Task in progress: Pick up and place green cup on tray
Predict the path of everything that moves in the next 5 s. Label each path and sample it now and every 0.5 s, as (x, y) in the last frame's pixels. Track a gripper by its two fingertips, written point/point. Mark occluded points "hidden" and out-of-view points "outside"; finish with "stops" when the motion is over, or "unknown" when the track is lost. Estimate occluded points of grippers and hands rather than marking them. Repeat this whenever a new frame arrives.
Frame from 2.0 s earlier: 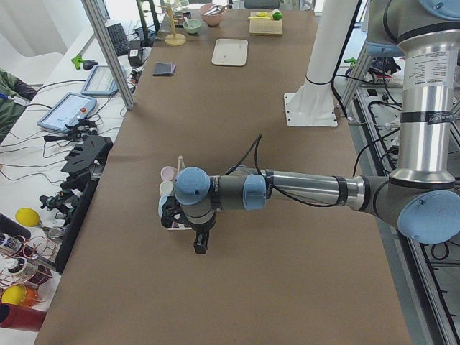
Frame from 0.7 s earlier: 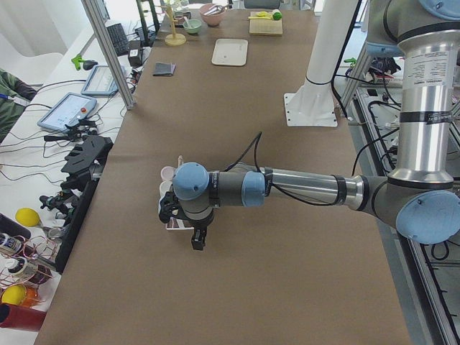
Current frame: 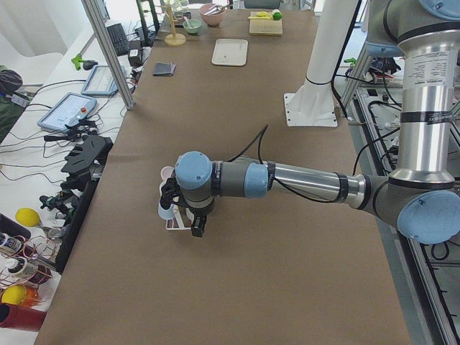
cream rectangular tray: (230, 52) (230, 52) (230, 52) (230, 52) (230, 52) (230, 52) (230, 52) (230, 52) (230, 52) (229, 53) (223, 70)
robot's left gripper: (201, 230)/(208, 204) (197, 225)/(205, 200) (185, 211)/(196, 187) (181, 185)/(196, 166) (189, 164)/(207, 154) (190, 151)/(209, 148) (194, 146)/(214, 149) (195, 150)/(215, 155) (192, 155)/(212, 161) (193, 162)/(212, 167) (191, 163)/(210, 169)
robot's right gripper: (232, 10)/(231, 4) (232, 14)/(230, 8) (227, 24)/(227, 18) (223, 35)/(225, 29) (227, 44)/(228, 38) (233, 43)/(234, 37) (236, 42)/(237, 36) (236, 43)/(238, 38) (237, 42)/(237, 40) (236, 42)/(236, 42) (228, 48)/(228, 47)

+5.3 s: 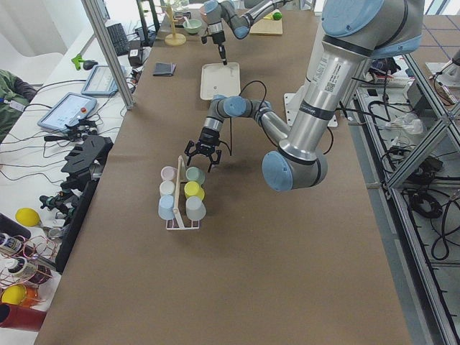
pale green cup: (195, 176) (195, 176) (195, 176) (195, 176) (195, 176) (194, 173) (194, 169) (195, 160) (193, 145) (190, 127) (189, 114)
cream rectangular tray: (220, 80) (222, 91) (223, 102) (224, 107) (224, 112) stops
robot's left gripper: (189, 166)/(208, 172) (187, 171)/(206, 178) (187, 176)/(206, 182) (187, 178)/(206, 184) (189, 180)/(204, 185) (188, 178)/(201, 183) (187, 174)/(201, 179) (188, 163)/(203, 168) (183, 148)/(199, 154) (183, 130)/(197, 136) (179, 113)/(192, 120)
robot's right gripper: (225, 61)/(225, 61) (229, 77)/(229, 77) (229, 83)/(229, 83) (229, 89)/(229, 88) (231, 91)/(231, 90) (225, 77)/(226, 75) (227, 51)/(228, 49) (244, 29)/(243, 25) (240, 10)/(238, 5) (236, 7)/(234, 1) (235, 8)/(235, 2)

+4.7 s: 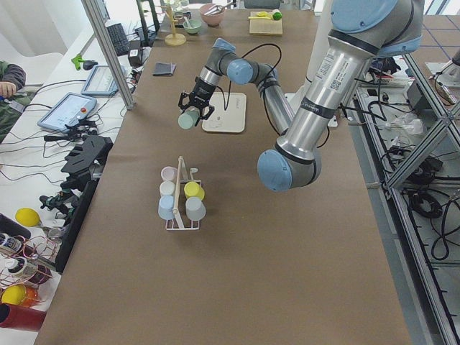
pale green cup: (189, 119) (189, 109) (195, 101) (203, 93) (208, 90) (213, 89) (217, 95) (221, 102) (224, 106) stops
robot's left gripper: (181, 120)/(195, 126) (180, 107)/(192, 114) (187, 97)/(199, 102) (197, 86)/(209, 88) (205, 74)/(216, 74) (209, 79)/(219, 78) (212, 92)/(222, 89) (217, 93)/(228, 90) stops
robot's right gripper: (236, 8)/(234, 2) (233, 8)/(234, 1) (228, 9)/(229, 3) stops

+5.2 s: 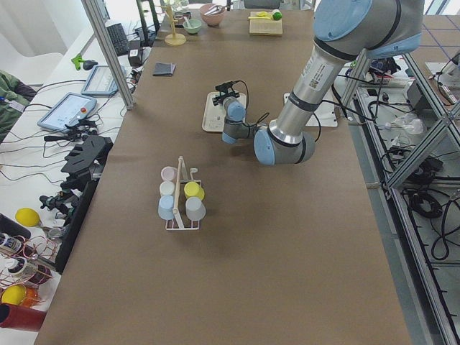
robot's left gripper: (217, 96)/(228, 92) (213, 101)/(228, 96) (213, 98)/(227, 93) (207, 91)/(222, 85) (192, 95)/(206, 90) (175, 102)/(190, 100) (158, 106)/(174, 107) (150, 121)/(167, 118) (145, 151)/(163, 142) (148, 184)/(166, 169) (168, 205)/(182, 185)

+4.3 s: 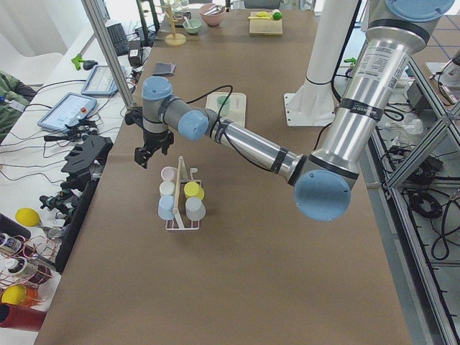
robot's left gripper: (146, 174)/(164, 161) (159, 197)/(174, 178) (181, 225)/(192, 202) (198, 252)/(204, 225) (202, 257)/(208, 229) (205, 260)/(211, 232) stops

